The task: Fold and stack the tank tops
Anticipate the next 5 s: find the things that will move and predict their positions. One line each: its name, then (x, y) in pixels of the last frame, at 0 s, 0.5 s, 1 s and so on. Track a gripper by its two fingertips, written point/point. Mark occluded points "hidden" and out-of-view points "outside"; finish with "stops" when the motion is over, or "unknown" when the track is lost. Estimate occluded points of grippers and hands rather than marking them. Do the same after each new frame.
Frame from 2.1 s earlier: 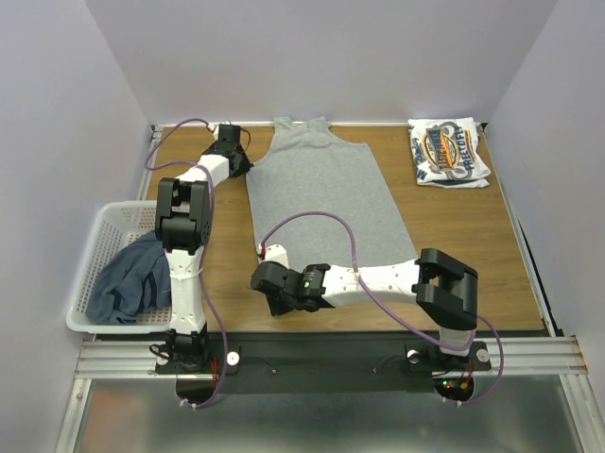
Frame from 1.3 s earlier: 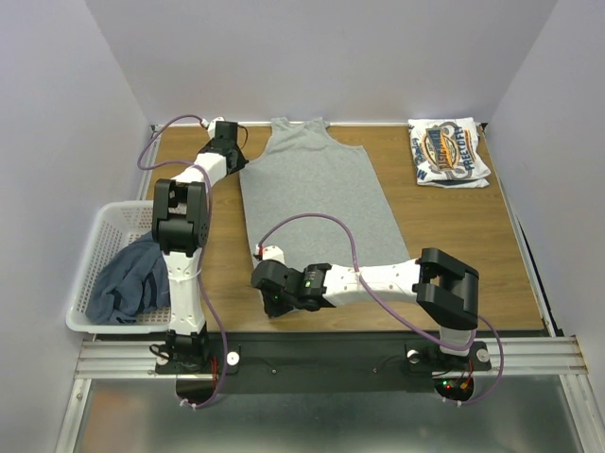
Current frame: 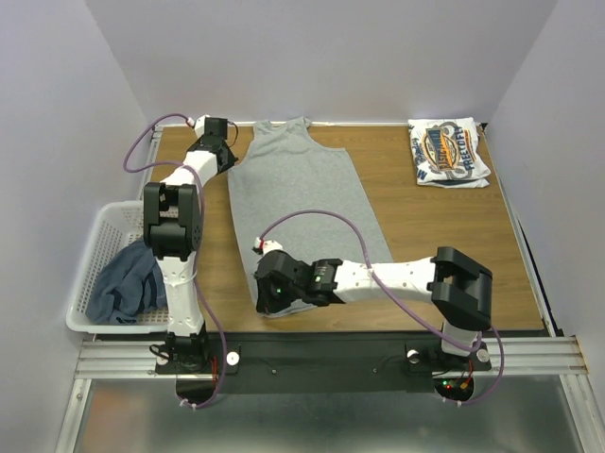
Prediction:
grey tank top: (306, 217) (314, 217) (318, 217) (320, 217) (321, 217) (320, 217) (315, 217) (310, 219) (305, 223) stops
robot's left gripper: (227, 165)/(227, 165) (251, 155)/(251, 155) (266, 156)/(266, 156) (274, 159)/(274, 159) (274, 164)/(282, 161) (260, 152)/(267, 148) (260, 163)/(263, 162) (260, 169)/(263, 167) (255, 169)/(269, 164) (270, 146)/(285, 140) (305, 244)/(319, 243)
robot's right gripper: (259, 311)/(259, 310) (282, 304)/(282, 304) (299, 300)/(299, 300) (309, 301)/(310, 301) (312, 301)/(320, 300) (297, 285)/(310, 282) (288, 294)/(297, 291) (262, 308)/(271, 304) (254, 302)/(268, 298) (348, 174)/(360, 178) (348, 167)/(356, 169)

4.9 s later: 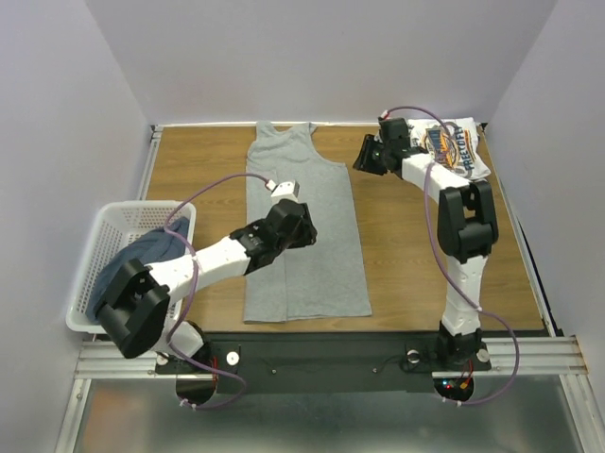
robot's left gripper: (302, 232)/(316, 230) (321, 268)/(334, 269) (334, 290)/(347, 292) (364, 307)/(380, 312) (364, 310)/(379, 315) (371, 315)/(371, 315) (379, 327)/(379, 327) (362, 324)/(362, 324) (349, 325)/(349, 325) (342, 322)/(342, 322) (333, 326)/(333, 326)
robot's right gripper: (352, 166)/(361, 169) (341, 170)/(350, 171) (342, 168)/(349, 169) (343, 168)/(348, 168) (344, 168)/(348, 168) (346, 168)/(347, 168) (364, 172)/(364, 172) (371, 173)/(371, 173) (366, 173)/(366, 174) (358, 166)/(359, 166) (354, 158)/(354, 159)

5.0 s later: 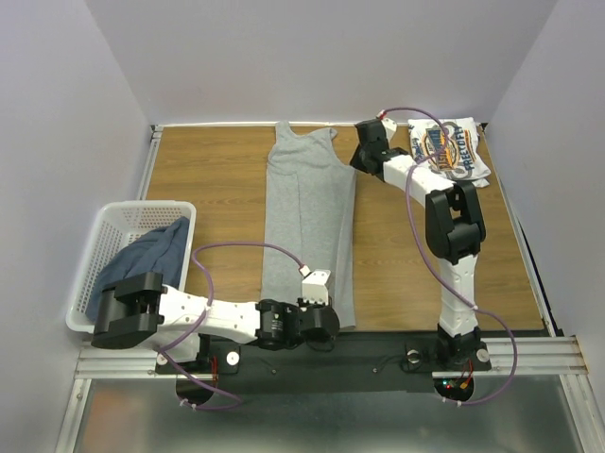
grey tank top: (308, 228) (303, 229) (300, 230) (299, 230) (299, 230) (299, 230) (299, 230) (299, 230) (299, 230) (306, 218) (309, 213)
robot's left gripper: (334, 325)/(334, 325) (320, 331)/(320, 331) (309, 332)/(309, 332) (304, 334)/(304, 334) (297, 333)/(307, 332) (274, 310)/(289, 304) (256, 273)/(271, 267) (248, 199)/(263, 193) (263, 185)/(275, 182) (270, 166)/(274, 164) (263, 155)/(279, 148)
robot's right gripper: (357, 161)/(357, 161) (330, 158)/(330, 158) (315, 158)/(316, 158) (308, 163)/(309, 163) (305, 161)/(307, 162) (320, 190)/(329, 191) (330, 251)/(345, 251) (327, 203)/(341, 206) (329, 183)/(335, 184) (330, 159)/(335, 159) (332, 151)/(356, 151)

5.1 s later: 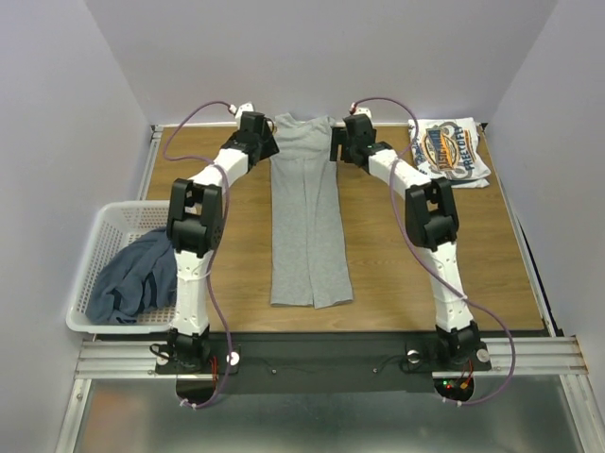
grey tank top: (309, 211) (309, 211) (309, 211) (309, 211) (309, 211) (309, 212) (311, 231) (310, 235) (307, 218) (307, 210) (306, 203)
robot's left gripper: (258, 154)/(274, 147) (265, 240)/(280, 234) (260, 288)/(274, 281) (263, 302)/(275, 296) (265, 304)/(277, 298) (281, 304)/(284, 303) (300, 331)/(300, 331) (305, 334)/(305, 334) (296, 293)/(296, 293) (280, 257)/(280, 257) (272, 218)/(272, 218)
robot's right gripper: (335, 153)/(360, 154) (334, 226)/(358, 227) (350, 280)/(371, 283) (348, 294)/(365, 297) (343, 295)/(357, 297) (346, 298)/(350, 298) (353, 315)/(354, 315) (350, 311)/(352, 311) (349, 279)/(351, 279) (343, 247)/(344, 247) (336, 210)/(338, 210)

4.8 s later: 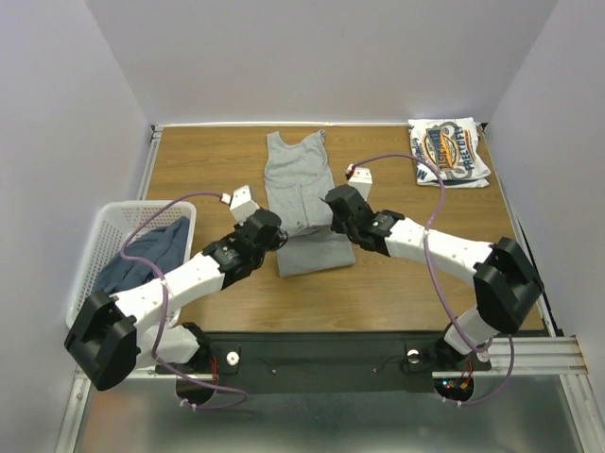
grey tank top: (306, 205) (305, 200) (304, 196) stops
robot's left gripper: (274, 229)/(274, 229) (268, 208)/(268, 208) (272, 197)/(272, 197) (275, 193)/(276, 192) (254, 195)/(269, 187) (278, 218)/(279, 218) (286, 243)/(286, 243) (287, 245)/(287, 244) (286, 247)/(288, 246) (266, 267)/(278, 260) (269, 270)/(280, 263)
robot's right gripper: (338, 217)/(340, 217) (325, 201)/(326, 201) (330, 198)/(331, 198) (324, 187)/(331, 188) (322, 179)/(341, 182) (321, 193)/(336, 194) (322, 185)/(336, 186) (333, 183)/(340, 183) (329, 181)/(352, 183) (353, 235)/(373, 238) (344, 253)/(361, 258)

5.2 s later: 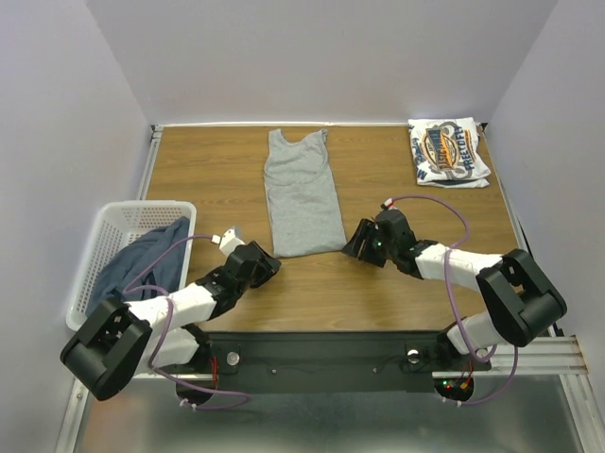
grey tank top: (303, 194) (303, 194) (303, 194) (308, 207) (321, 242) (322, 237) (321, 231) (318, 222) (315, 212) (315, 212) (315, 207)
robot's left gripper: (267, 269)/(279, 261) (271, 260)/(280, 252) (276, 255)/(282, 248) (289, 264)/(289, 264) (300, 312)/(300, 312) (297, 257)/(297, 257) (287, 225)/(287, 225) (286, 183)/(286, 183) (281, 175)/(298, 163) (290, 171)/(291, 170) (291, 175)/(293, 173)
robot's right gripper: (342, 251)/(358, 257) (337, 244)/(348, 251) (337, 243)/(343, 248) (347, 255)/(347, 256) (362, 283)/(363, 283) (362, 247)/(362, 247) (355, 221)/(356, 221) (348, 188)/(348, 189) (342, 171)/(360, 174) (336, 181)/(341, 181) (338, 181)/(343, 182)

